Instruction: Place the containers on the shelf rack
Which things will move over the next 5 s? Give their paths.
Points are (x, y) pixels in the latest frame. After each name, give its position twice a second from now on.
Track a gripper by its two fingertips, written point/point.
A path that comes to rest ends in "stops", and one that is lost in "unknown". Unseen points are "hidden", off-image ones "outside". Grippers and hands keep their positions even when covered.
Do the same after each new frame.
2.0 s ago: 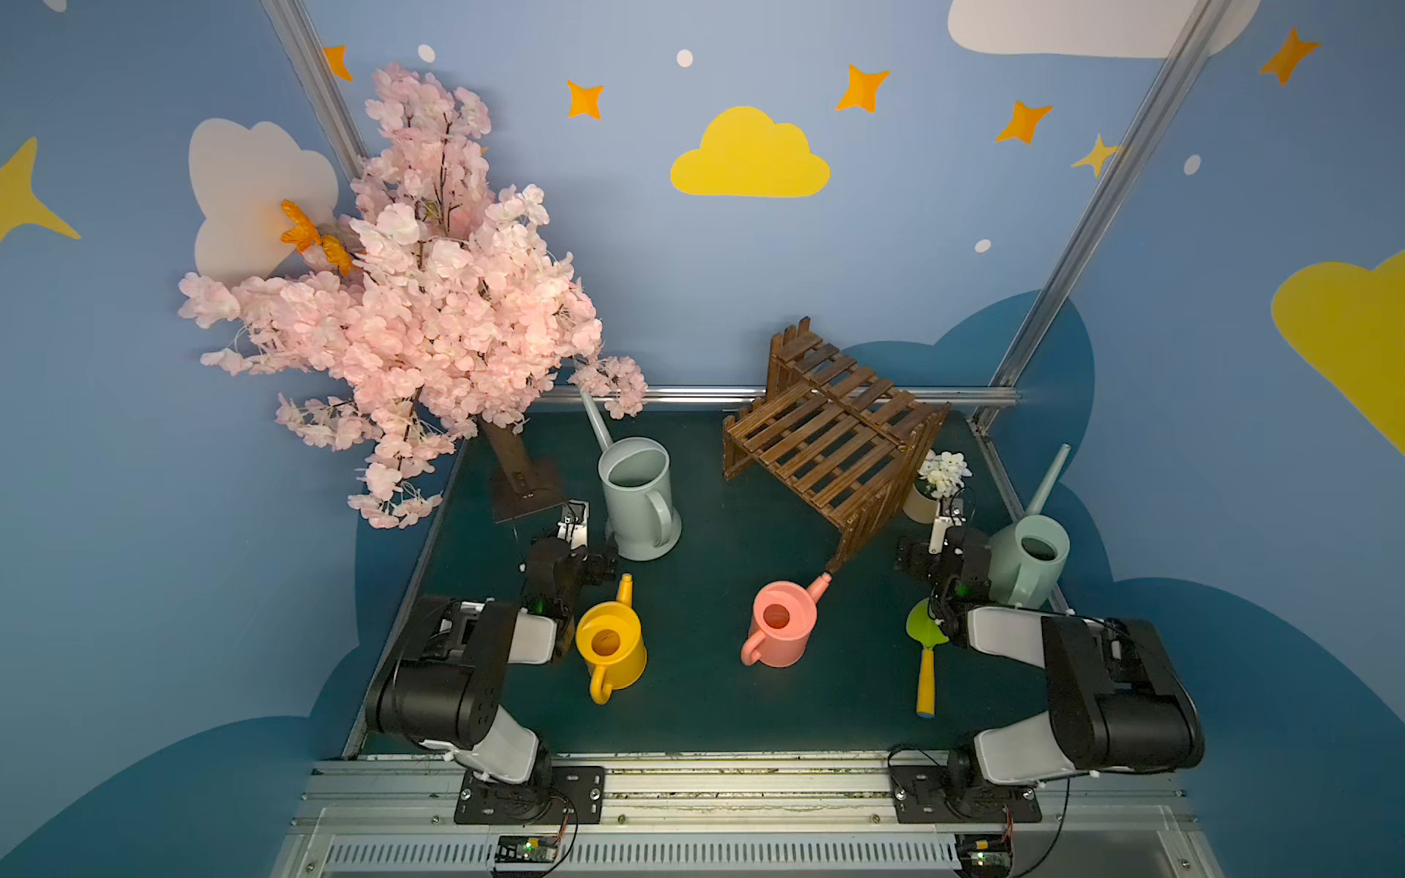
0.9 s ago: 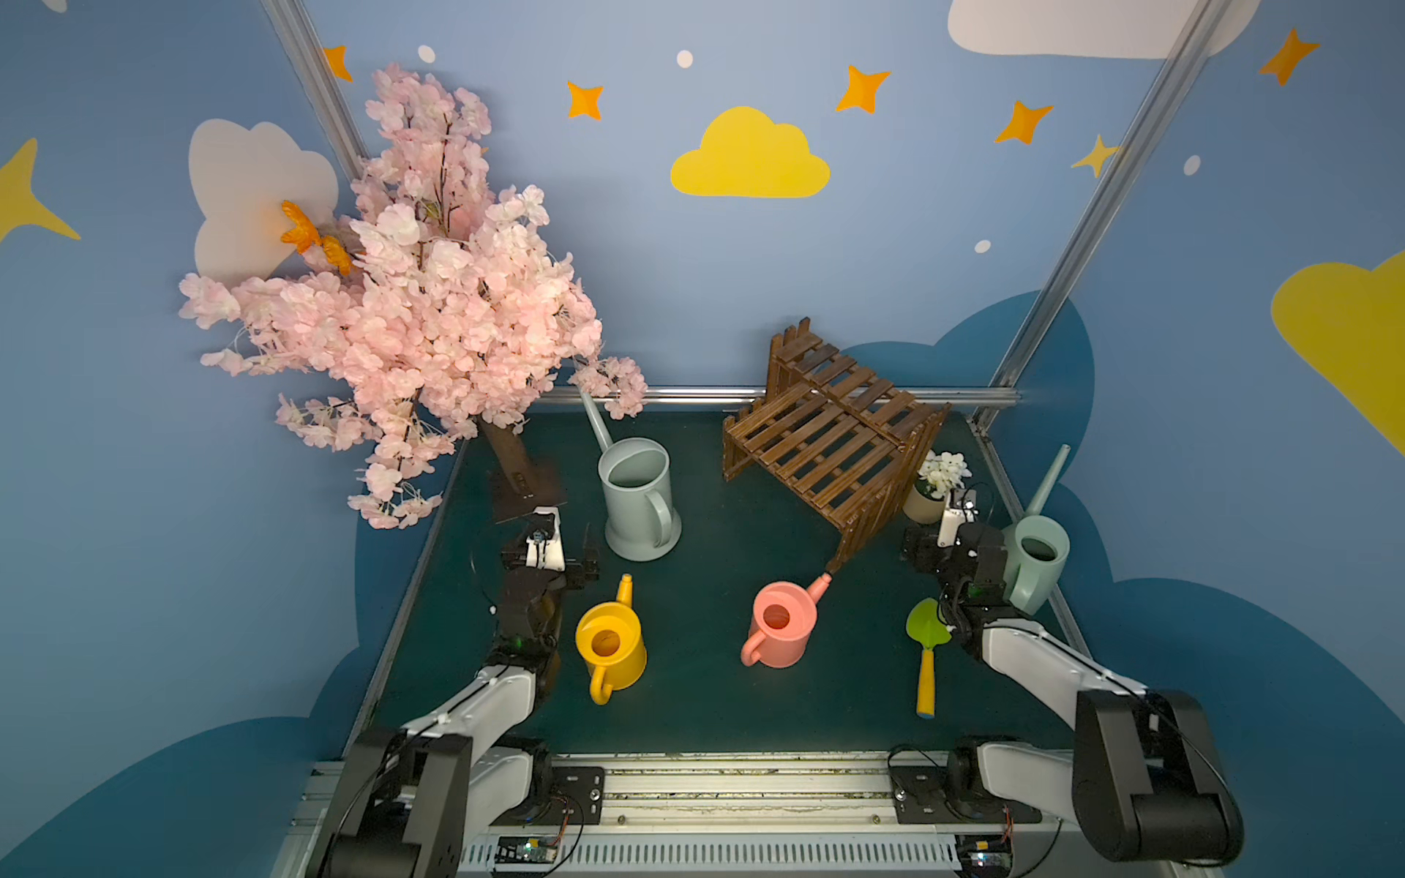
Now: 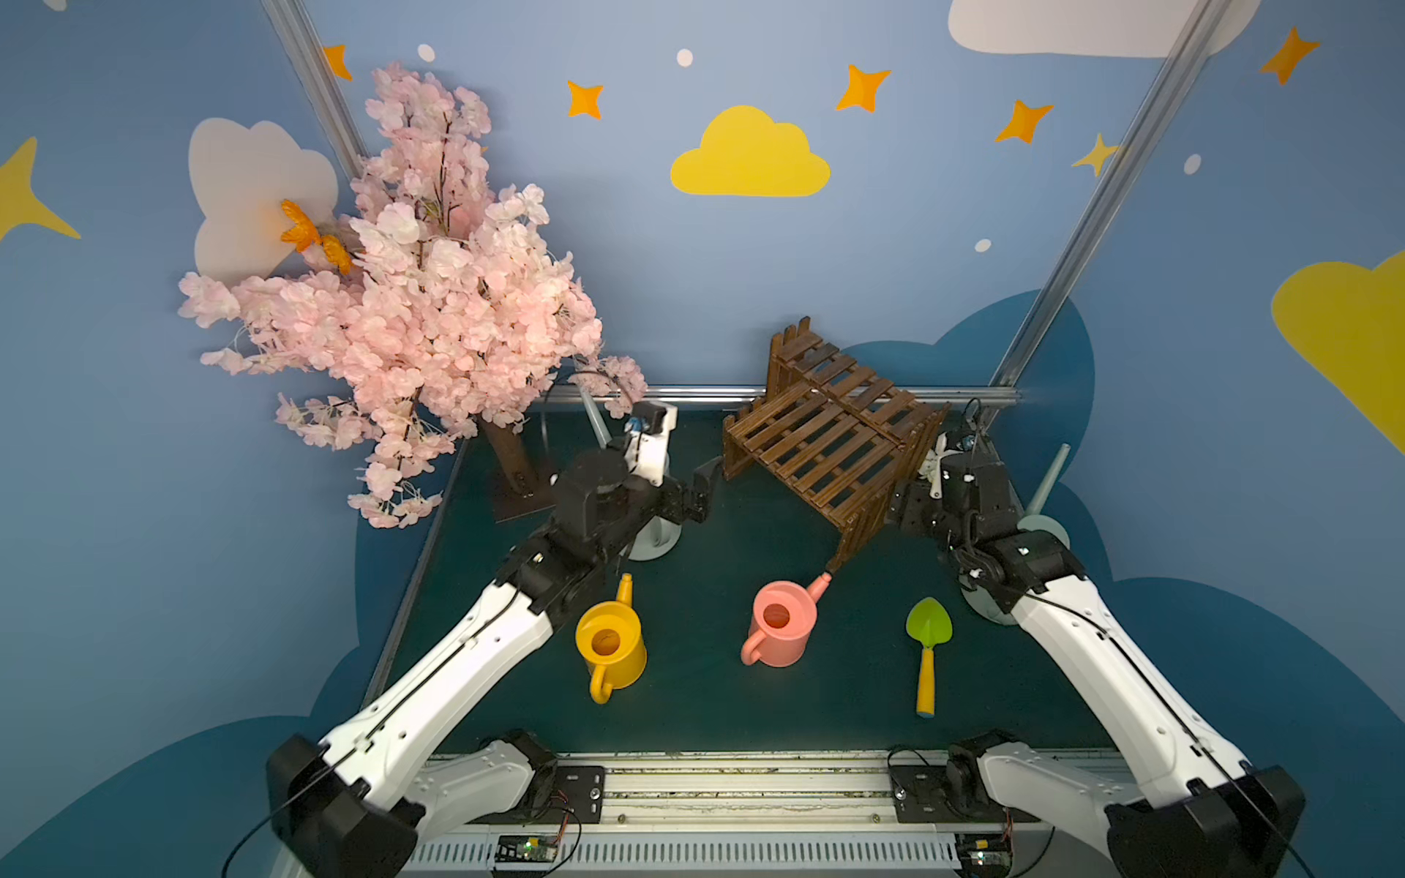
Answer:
wooden shelf rack: (832, 439) (832, 439) (832, 439) (834, 439) (837, 437) (840, 437) (831, 442) (817, 449) (805, 452) stops
left gripper: (716, 461)/(709, 500) (779, 413)/(775, 439) (749, 406)/(742, 437) (744, 406)/(731, 439) (753, 408)/(738, 439) (757, 409)/(742, 439) (756, 421)/(743, 448) (741, 452)/(729, 479) (728, 472)/(721, 500) stops
right gripper: (891, 487)/(887, 522) (885, 463)/(878, 494) (887, 461)/(878, 489) (887, 454)/(876, 483) (889, 450)/(878, 478) (893, 446)/(882, 476) (893, 445)/(882, 476) (890, 444)/(882, 473) (882, 442)/(877, 470) (875, 437)/(872, 466) (872, 429)/(872, 458)

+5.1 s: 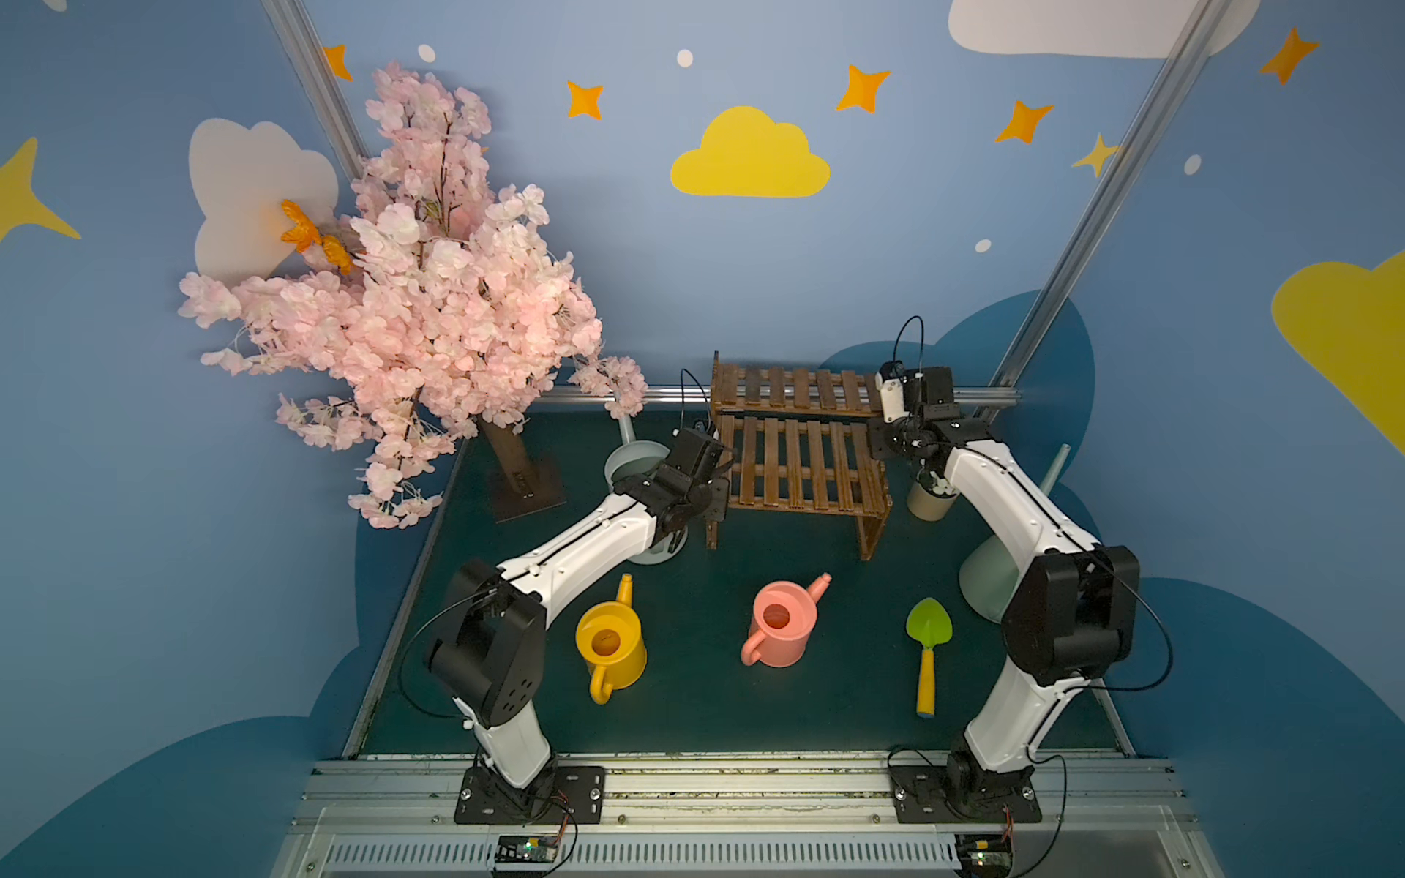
green watering can: (1016, 562) (1016, 562) (1016, 562) (1016, 562) (1016, 562) (1016, 562) (1016, 562) (1016, 562) (1008, 558) (1014, 554) (983, 516)
left gripper: (729, 479)/(724, 507) (732, 483)/(724, 514) (735, 487)/(724, 522) (738, 489)/(726, 524) (738, 495)/(723, 530) (777, 508)/(749, 538) (806, 530)/(770, 553) (808, 539)/(770, 561) (802, 542)/(765, 565) stops
right gripper: (872, 428)/(872, 457) (868, 424)/(868, 452) (865, 420)/(865, 448) (879, 429)/(877, 458) (893, 434)/(891, 464) (930, 480)/(927, 517) (970, 560)/(961, 594) (974, 573)/(969, 606) (994, 567)/(984, 593) (1013, 568)/(1002, 585) (994, 549)/(983, 563)

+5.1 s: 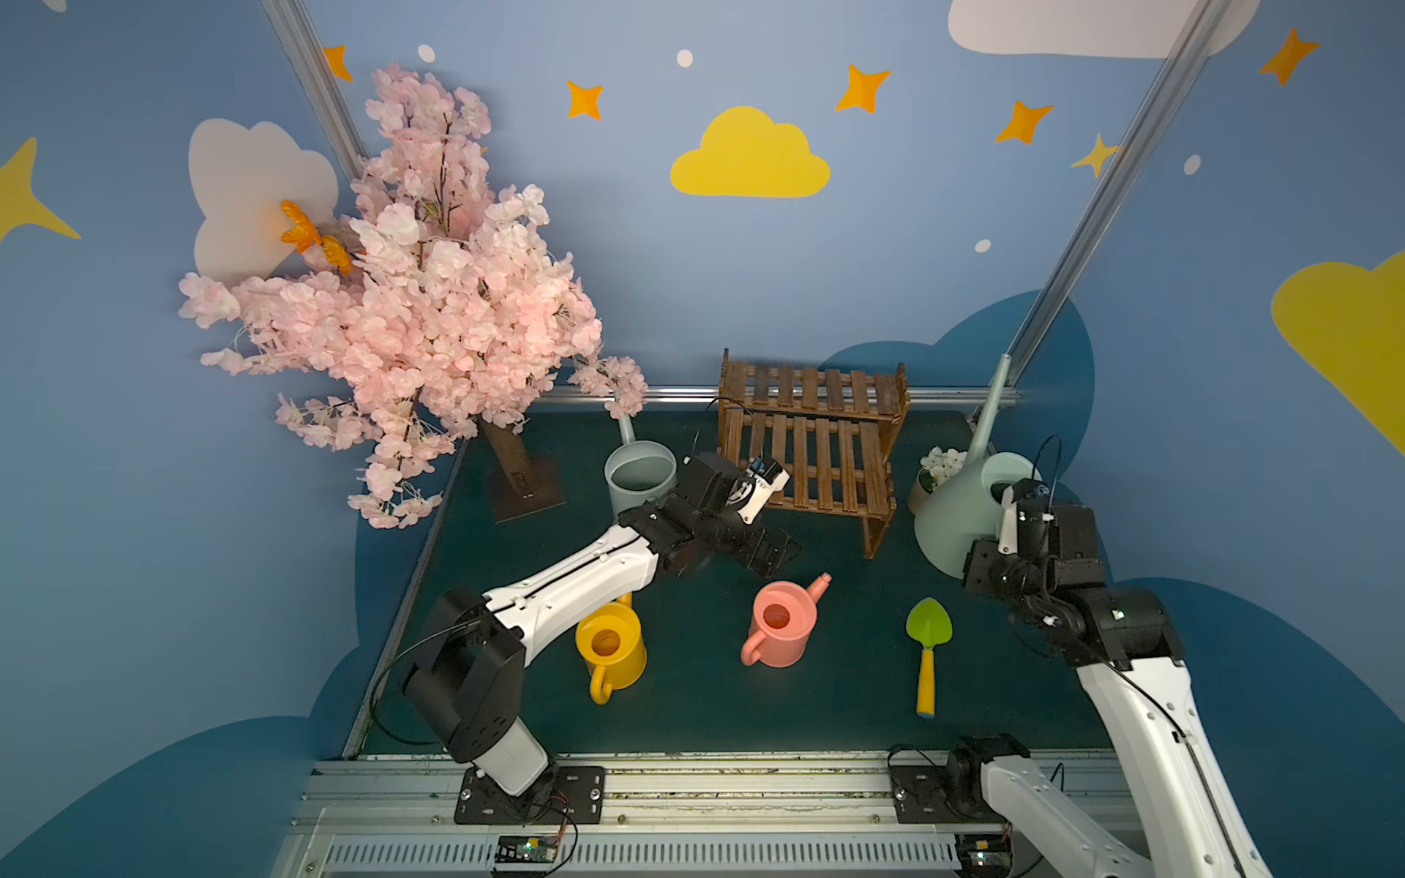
green watering can: (975, 507) (946, 478) (906, 410) (890, 354) (875, 348) (864, 343) stops
left gripper: (797, 544)/(766, 573) (799, 548)/(768, 577) (792, 547)/(766, 577) (785, 549)/(760, 579) (779, 549)/(757, 579) (777, 549)/(755, 579) (776, 549)/(755, 579) (774, 551)/(753, 582) (768, 562)/(744, 593) (753, 588)/(727, 621) (727, 562)/(710, 598)
right gripper: (988, 544)/(977, 558) (971, 518)/(960, 529) (926, 444)/(914, 454) (897, 382)/(884, 391) (881, 370)/(868, 379) (873, 364)/(860, 373) (875, 364)/(862, 372) (875, 362)/(859, 372) (882, 362)/(850, 375) (898, 369)/(863, 382) (886, 434)/(864, 460)

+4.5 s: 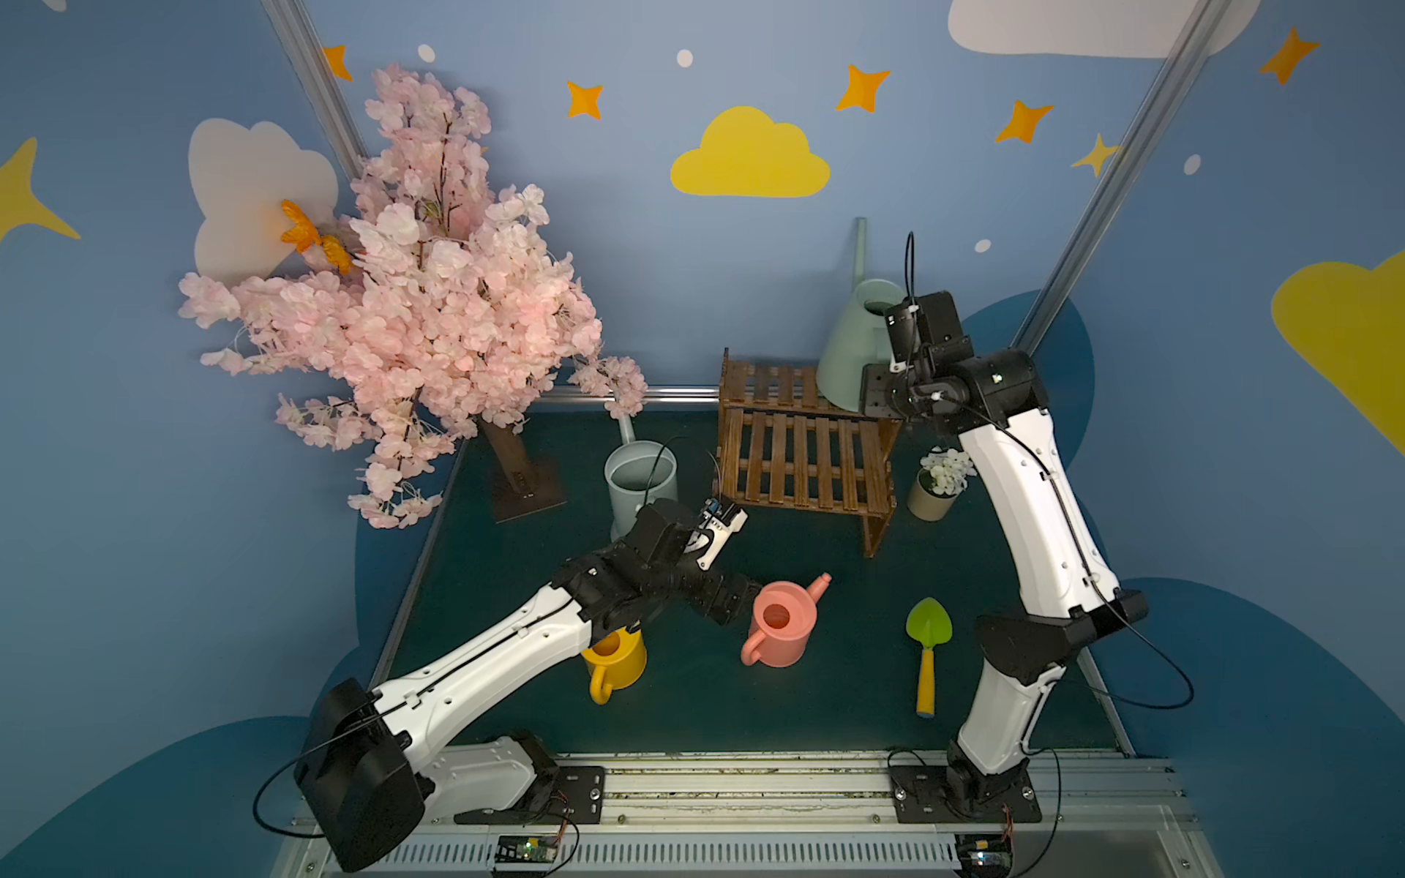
pale blue watering can: (643, 498) (643, 498) (643, 498) (643, 498) (645, 496) (648, 496) (661, 487) (669, 463) (676, 424) (687, 380) (744, 356)
left gripper: (753, 588)/(727, 621) (727, 562)/(710, 598) (702, 535)/(693, 574) (670, 527)/(702, 529) (667, 522)/(691, 527) (663, 518)/(676, 522) (667, 505)/(681, 509) (667, 482)/(681, 487) (668, 449)/(681, 453) (670, 411)/(683, 415) (729, 380)/(742, 384)
right gripper: (898, 369)/(863, 382) (886, 434)/(864, 460) (875, 498)/(865, 539) (867, 520)/(865, 560) (866, 522)/(865, 564) (865, 522)/(865, 564) (867, 525)/(869, 566) (869, 523)/(878, 566) (875, 523)/(885, 571) stops

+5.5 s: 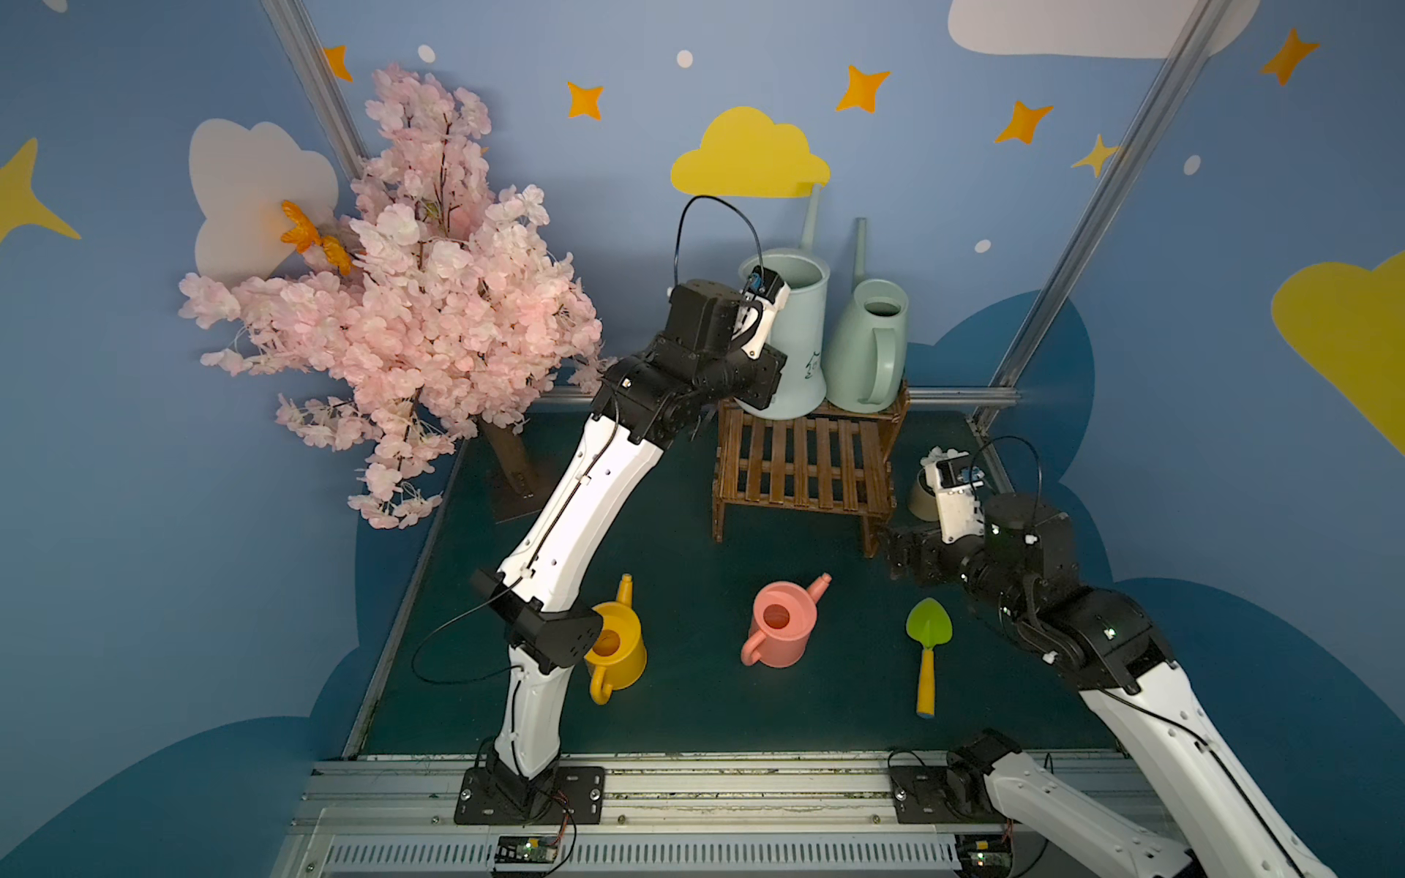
left gripper: (768, 351)/(782, 356) (771, 356)/(784, 360) (779, 349)/(793, 353) (777, 347)/(791, 351) (776, 349)/(797, 357) (772, 354)/(805, 367) (765, 362)/(801, 376) (754, 394)/(777, 416) (732, 442)/(726, 479) (696, 468)/(692, 506) (667, 477)/(663, 517)
right gripper: (882, 527)/(891, 575) (882, 527)/(891, 575) (882, 529)/(891, 575) (880, 529)/(889, 575) (880, 530)/(888, 577) (878, 531)/(887, 579) (878, 531)/(887, 579) (874, 533)/(884, 580) (834, 566)/(844, 609) (759, 627)/(772, 668) (729, 647)/(759, 685)

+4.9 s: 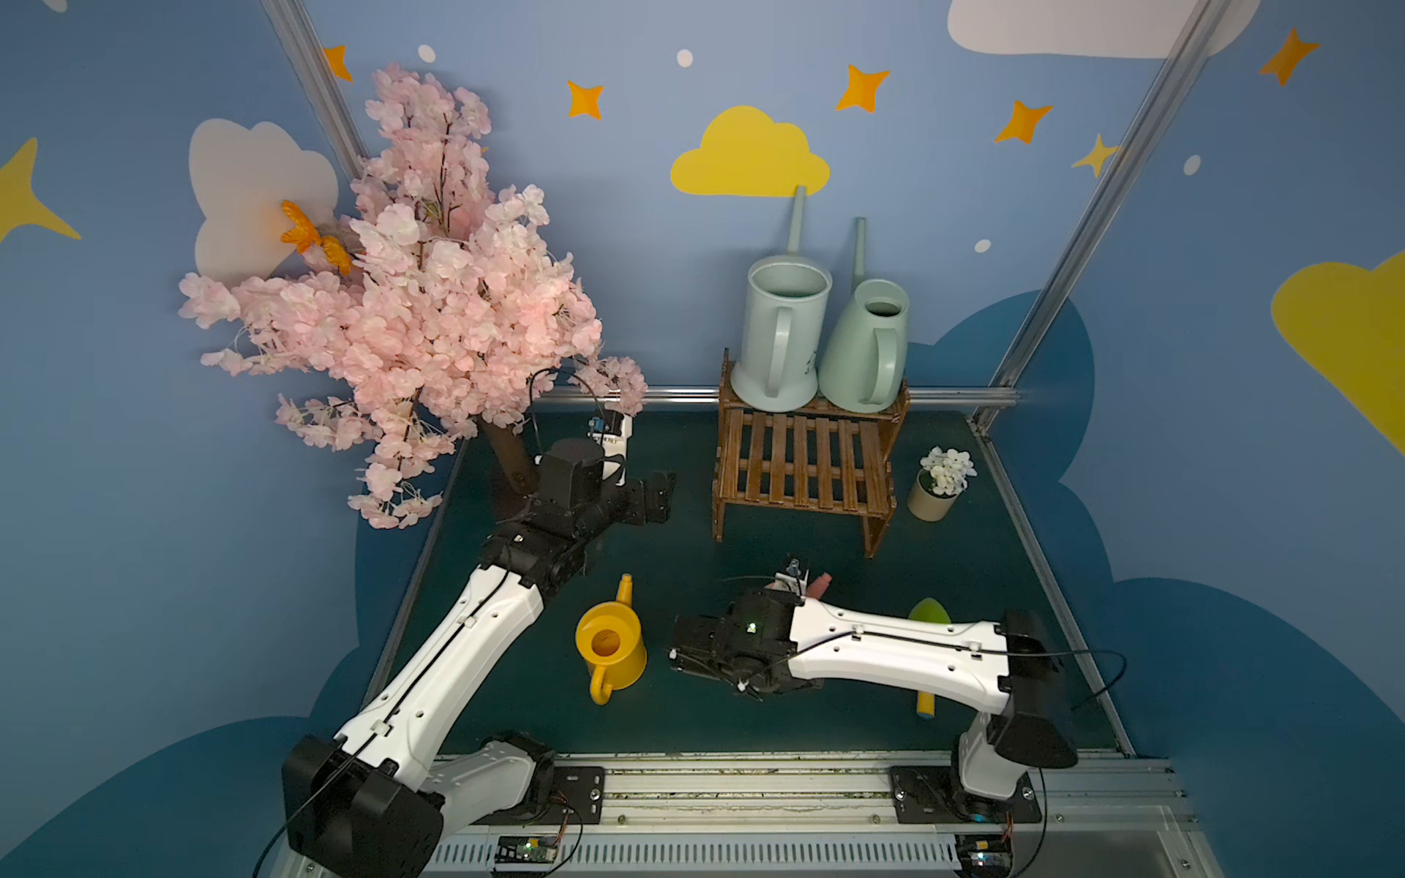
small pink watering can: (782, 623) (782, 623) (784, 615) (795, 605) (795, 602) (792, 599) (794, 597) (825, 590) (854, 555) (852, 529) (850, 503)
left gripper: (670, 476)/(665, 516) (656, 479)/(652, 520) (648, 481)/(645, 525) (649, 498)/(644, 542) (644, 522)/(640, 564) (643, 527)/(639, 569) (645, 527)/(640, 569) (651, 528)/(647, 572) stops
right gripper: (727, 648)/(753, 687) (740, 645)/(782, 678) (744, 637)/(779, 665) (768, 639)/(805, 662) (774, 641)/(809, 652) (783, 636)/(806, 640) (799, 631)/(812, 631) (831, 621)/(844, 621) (861, 586)/(874, 586) (859, 556)/(873, 556) (858, 527)/(872, 527)

